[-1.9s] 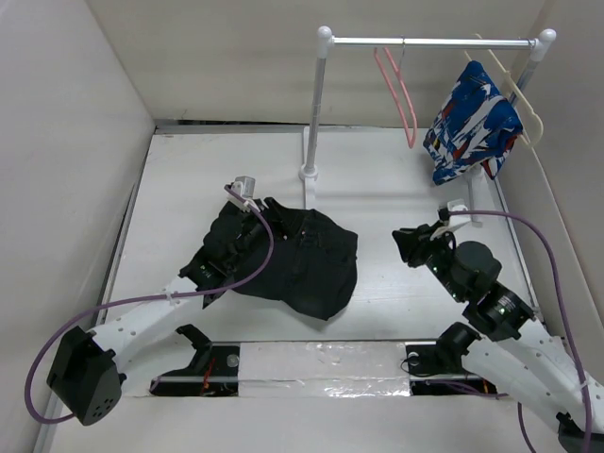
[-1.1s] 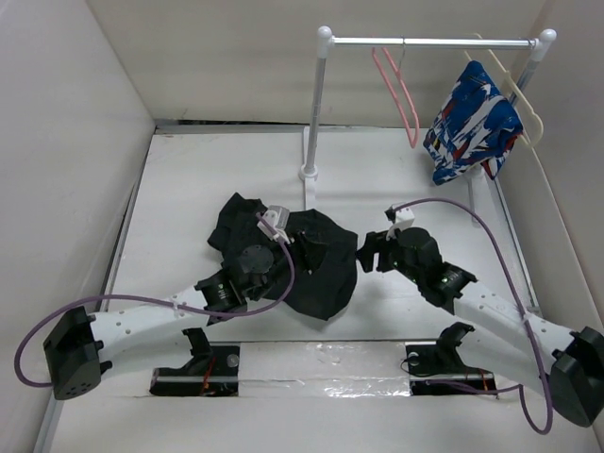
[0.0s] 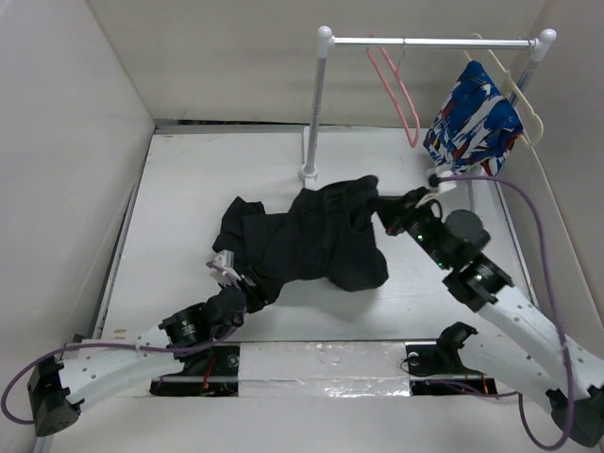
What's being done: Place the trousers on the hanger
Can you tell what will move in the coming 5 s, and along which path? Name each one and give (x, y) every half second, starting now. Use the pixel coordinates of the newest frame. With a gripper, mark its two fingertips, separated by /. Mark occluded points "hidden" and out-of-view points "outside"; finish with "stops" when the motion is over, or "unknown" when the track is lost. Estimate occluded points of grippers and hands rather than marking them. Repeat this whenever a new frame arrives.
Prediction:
black trousers: (307, 238) (327, 234) (334, 233) (325, 231) (304, 245) (316, 250) (318, 248) (318, 247) (319, 248) (316, 253) (314, 257)
robot's left gripper: (265, 286)/(279, 280) (267, 288)/(288, 282) (262, 258)/(282, 247) (243, 227)/(243, 227) (238, 203)/(254, 192) (226, 225)/(244, 213) (228, 238)/(242, 227) (237, 218)/(237, 218) (167, 226)/(167, 225) (166, 248)/(172, 234) (186, 244)/(196, 224)
robot's right gripper: (373, 195)/(374, 194) (393, 181)/(393, 181) (398, 187)/(398, 187) (410, 198)/(410, 198) (429, 222)/(429, 222) (460, 247)/(460, 247) (460, 238)/(460, 238) (460, 239)/(460, 239) (472, 237)/(472, 237) (473, 239)/(473, 239) (464, 226)/(487, 243)

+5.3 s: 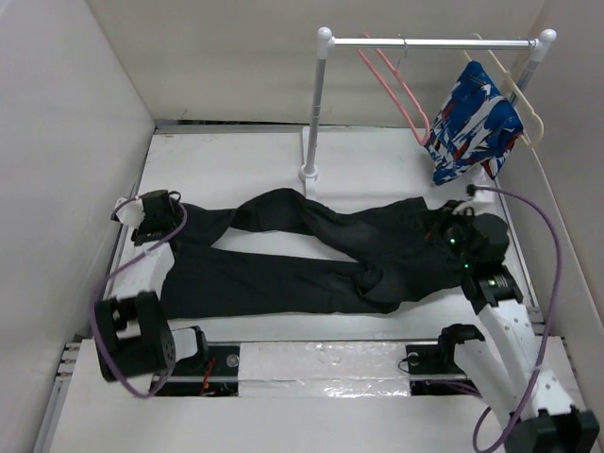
black trousers: (313, 259) (313, 259) (311, 251) (311, 246) (311, 246) (315, 247) (322, 249) stops
robot's left gripper: (167, 230)/(175, 210) (176, 220)/(177, 218) (162, 151)/(162, 151) (185, 175)/(195, 163) (286, 222)/(299, 218) (278, 240)/(291, 236) (250, 235)/(261, 227) (192, 232)/(199, 214) (192, 217)/(196, 200) (196, 207)/(196, 207) (190, 202)/(190, 202)
robot's right gripper: (419, 210)/(419, 210) (369, 236)/(382, 231) (378, 238)/(396, 235) (418, 219)/(441, 227) (419, 212)/(428, 216) (449, 217)/(449, 217) (461, 214)/(479, 226) (389, 242)/(390, 242) (369, 252)/(370, 252) (373, 246)/(374, 246) (374, 243)/(375, 242)

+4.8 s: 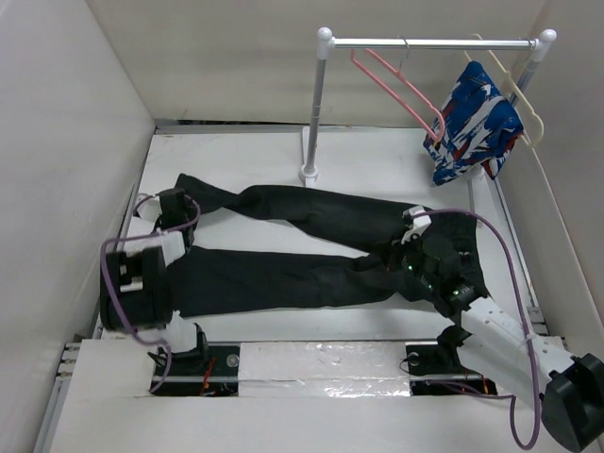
robot's left gripper: (192, 211)/(192, 211) (178, 199)/(178, 199) (185, 181)/(185, 181) (172, 198)/(182, 183) (167, 245)/(175, 230) (178, 258)/(179, 255) (179, 218)/(179, 218) (167, 225)/(174, 211) (168, 277)/(172, 263) (164, 270)/(166, 258) (163, 246)/(163, 246)

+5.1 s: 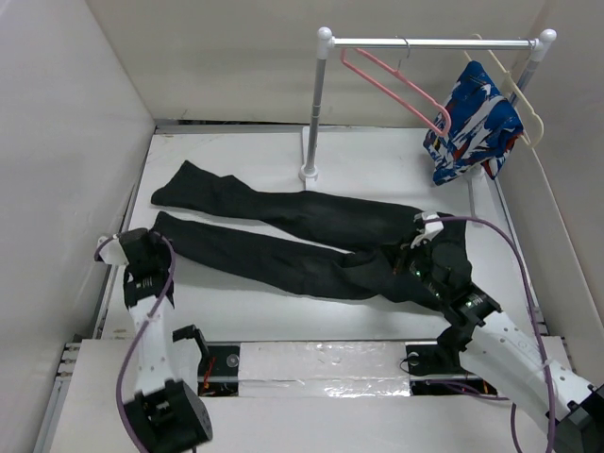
black trousers: (317, 240) (319, 241) (318, 241) (318, 242) (318, 240) (309, 232) (309, 231) (309, 231) (310, 232) (317, 241) (326, 239)
robot's left gripper: (162, 243)/(162, 243) (150, 225)/(150, 225) (137, 221)/(137, 221) (151, 211)/(151, 211) (166, 213)/(166, 213) (165, 220)/(165, 220) (167, 220)/(167, 220) (166, 220)/(166, 220) (160, 220)/(160, 220) (139, 219)/(139, 219) (168, 201)/(168, 201)
robot's right gripper: (382, 243)/(382, 243) (396, 250)/(398, 250) (384, 231)/(389, 233) (419, 218)/(438, 225) (443, 245)/(456, 255) (435, 209)/(446, 217) (458, 243)/(458, 243) (446, 259)/(456, 269) (462, 247)/(462, 247) (507, 238)/(507, 238) (485, 236)/(485, 236)

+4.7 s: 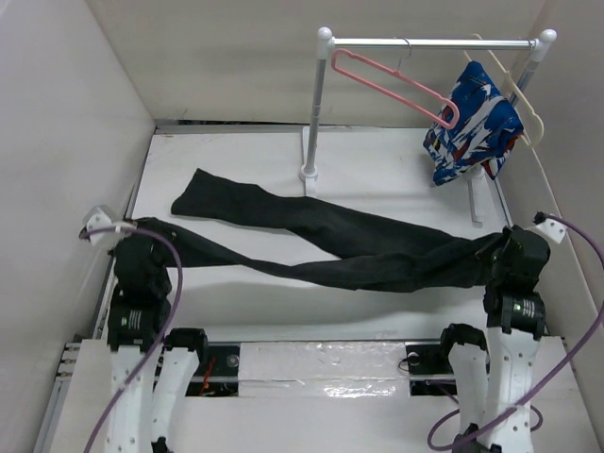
black trousers: (320, 244) (332, 234) (335, 224) (335, 221) (335, 220) (335, 220) (335, 220) (335, 220) (315, 237) (310, 241) (310, 241)
robot's left gripper: (152, 217)/(152, 217) (168, 194)/(168, 194) (175, 169)/(175, 169) (182, 168)/(197, 158) (175, 200)/(190, 185) (174, 237)/(189, 218) (182, 216)/(193, 200) (191, 209)/(191, 209) (163, 242)/(165, 239) (202, 190)/(205, 187) (296, 225)/(296, 225)
robot's right gripper: (494, 239)/(494, 239) (482, 226)/(482, 226) (477, 214)/(477, 214) (474, 190)/(491, 207) (457, 224)/(457, 224) (427, 241)/(444, 247) (423, 246)/(439, 251) (423, 244)/(440, 249) (419, 245)/(443, 251) (434, 241)/(457, 255) (483, 242)/(501, 269)

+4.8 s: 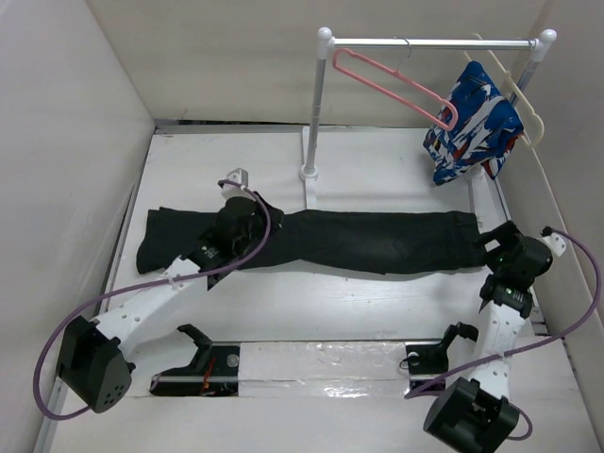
black trousers: (310, 241) (310, 241) (300, 241) (281, 241) (262, 239) (289, 235) (334, 232) (322, 239) (275, 249) (273, 257) (273, 258)
robot's left gripper: (280, 211)/(280, 211) (300, 237)/(300, 237) (293, 239)/(293, 239) (282, 239)/(282, 239) (271, 249)/(271, 249) (289, 262)/(289, 262) (378, 268)/(378, 268) (292, 216)/(297, 214) (203, 203)/(206, 200) (204, 223)/(210, 219) (292, 237)/(292, 237)
robot's right gripper: (484, 233)/(505, 258) (474, 244)/(485, 271) (469, 243)/(473, 251) (444, 223)/(445, 223) (373, 222)/(374, 222) (409, 174)/(411, 174) (420, 157)/(422, 157) (351, 149)/(352, 149) (221, 205)/(230, 200) (260, 229)/(262, 228) (435, 127)/(437, 127)

